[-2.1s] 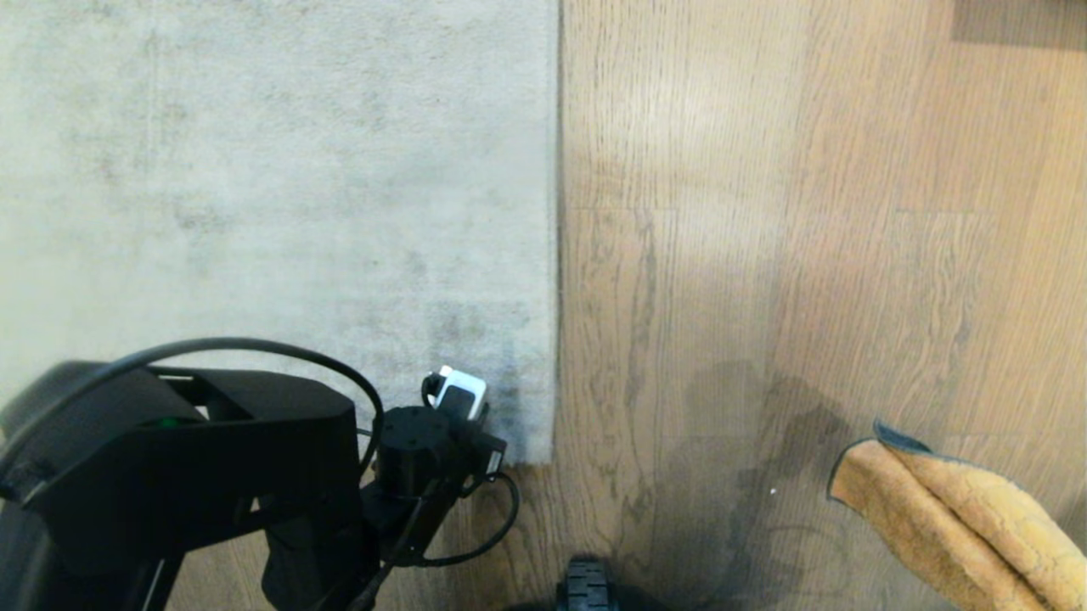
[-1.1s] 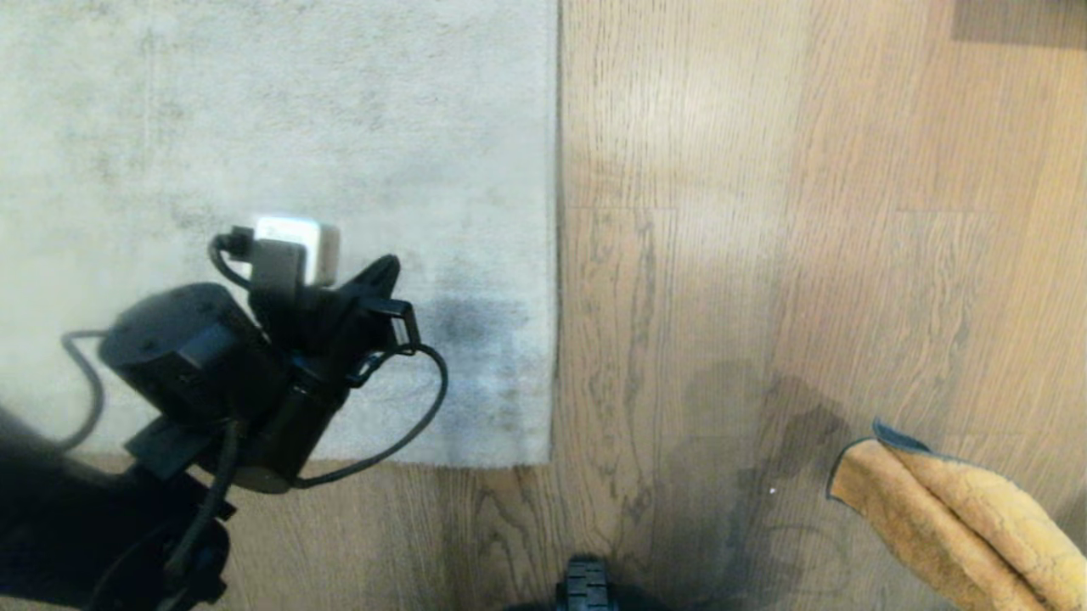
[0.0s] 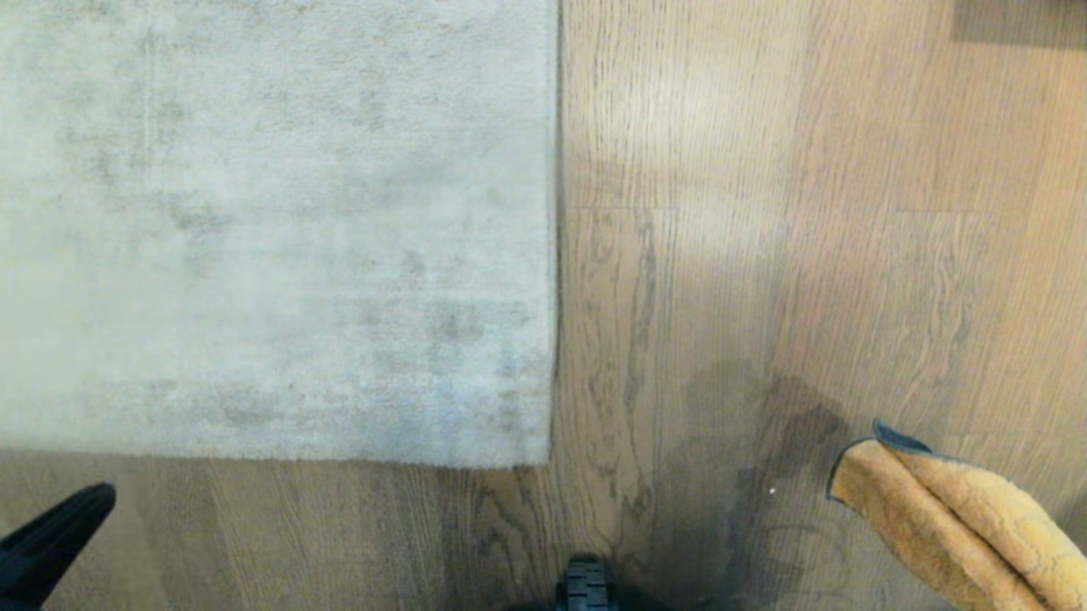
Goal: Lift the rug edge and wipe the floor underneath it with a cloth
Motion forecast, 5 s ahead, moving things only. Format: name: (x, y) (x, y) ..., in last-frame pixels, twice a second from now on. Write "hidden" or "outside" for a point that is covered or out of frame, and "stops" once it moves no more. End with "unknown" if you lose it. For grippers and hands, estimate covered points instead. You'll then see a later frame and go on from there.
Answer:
robot's left gripper: (87, 512) outside outside outside outside stops

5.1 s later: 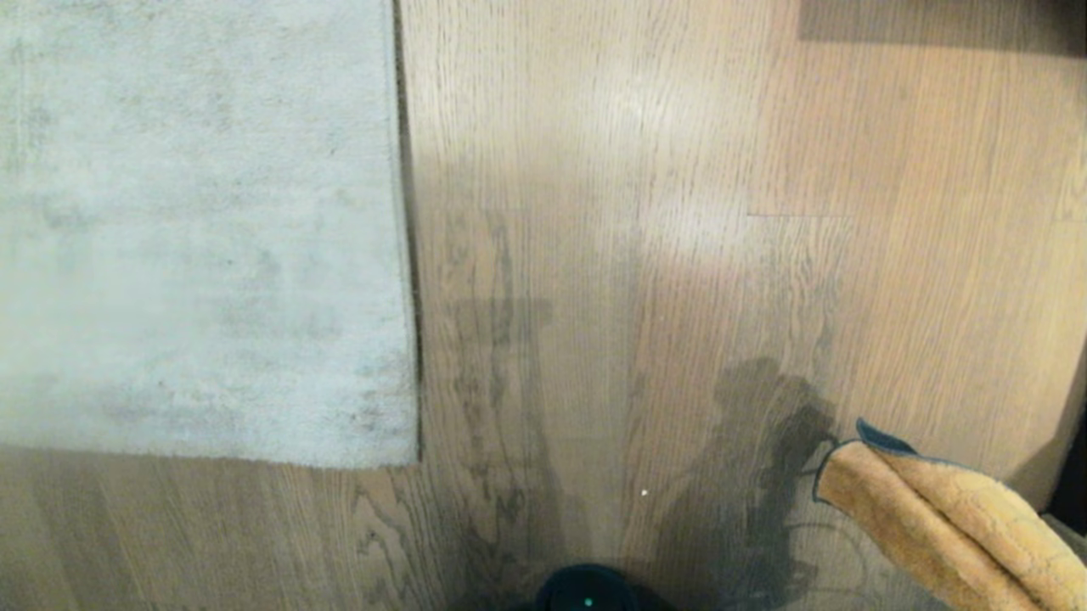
orange cloth: (958, 524) (958, 527) (954, 526) (962, 520) (973, 452) (926, 354) (873, 258) (875, 234) (890, 217) (906, 199) (900, 214)
robot's right gripper: outside outside outside outside outside (1071, 415) (988, 289) (974, 211) (1016, 161) (1038, 162) (995, 255)

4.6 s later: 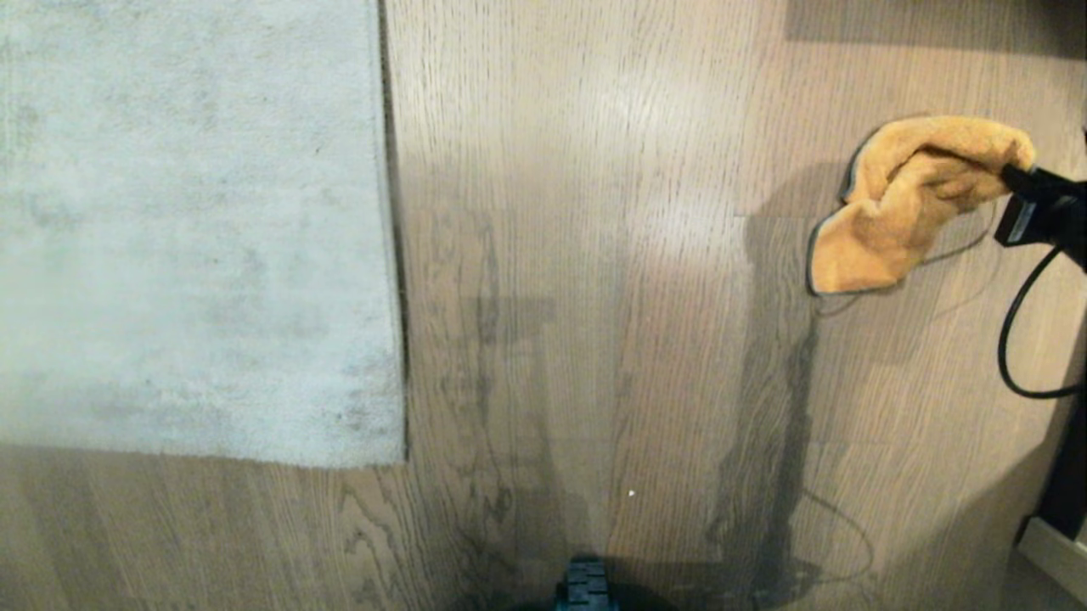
orange cloth: (909, 195) (898, 219) stops
robot's right gripper: (1028, 183) (991, 259) (970, 267) (963, 260) (985, 304) (1022, 339) (1037, 374) (1045, 403) (1044, 475) (1073, 549) outside

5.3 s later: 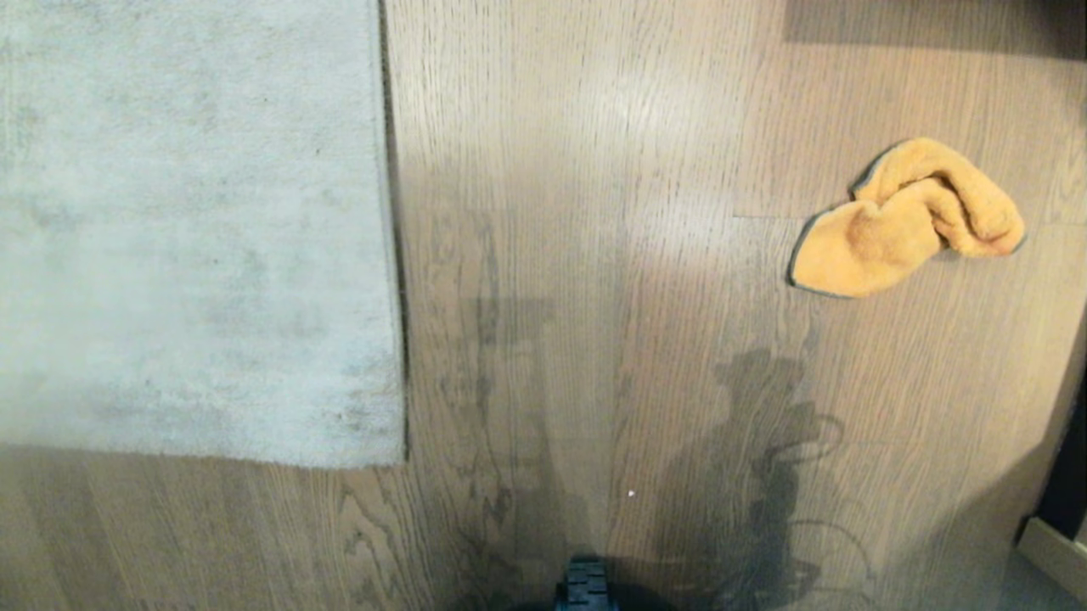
orange cloth: (904, 219) (904, 219) (904, 219) (904, 219) (904, 219) (899, 221) (876, 236) (842, 261) (816, 286) (794, 311) (776, 336)

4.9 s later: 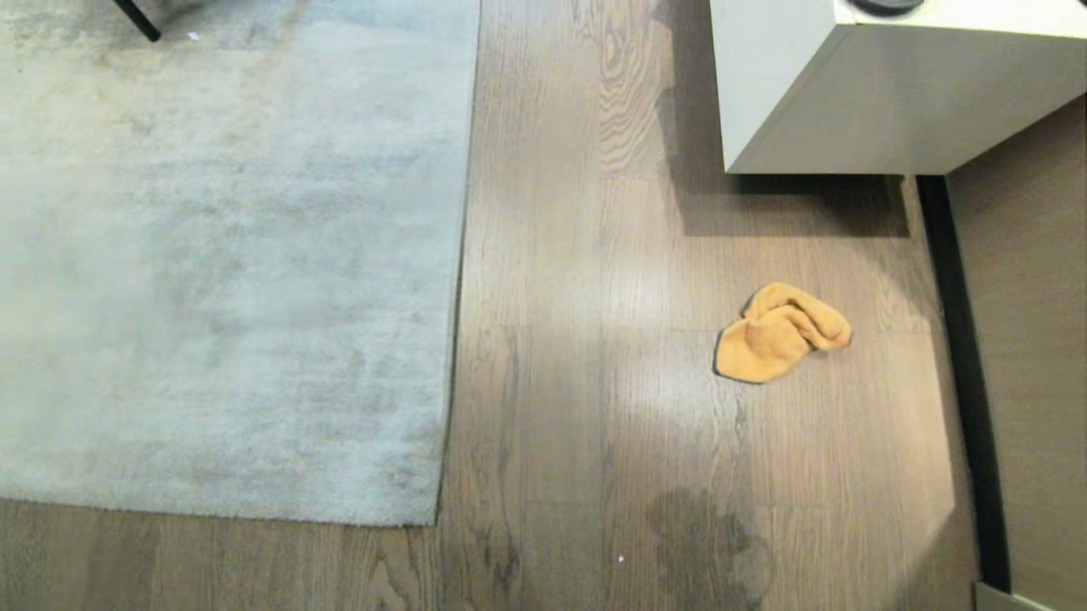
orange cloth: (778, 333) (764, 356) (752, 380) (746, 404) (740, 429) (733, 453) (730, 475) (729, 484) stops

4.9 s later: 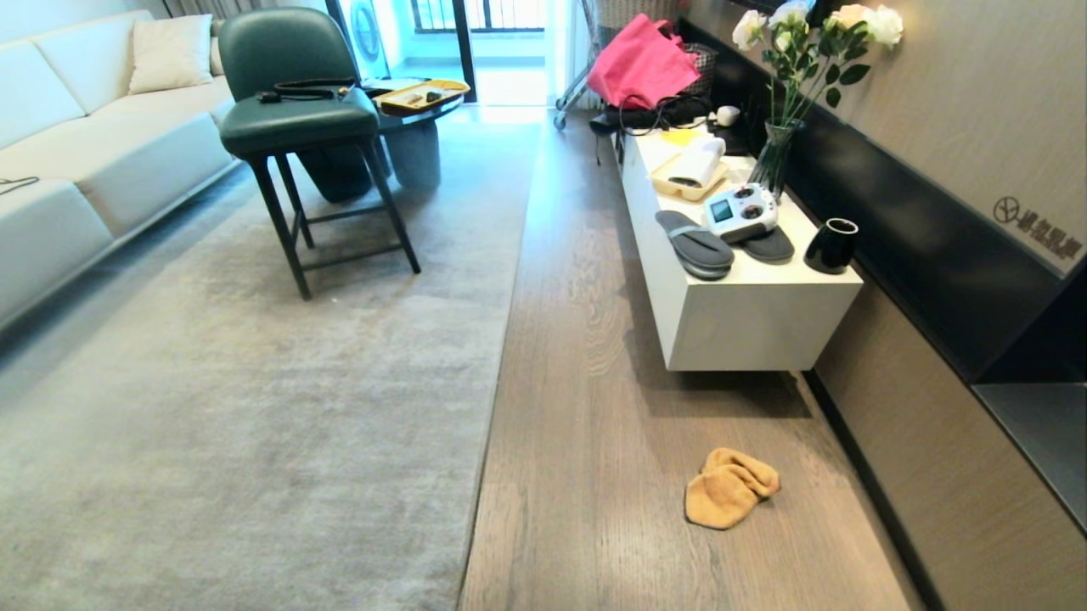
orange cloth: (729, 487) (728, 488) (726, 495) (718, 508) (711, 521) (704, 532) (699, 540) (695, 546) stops

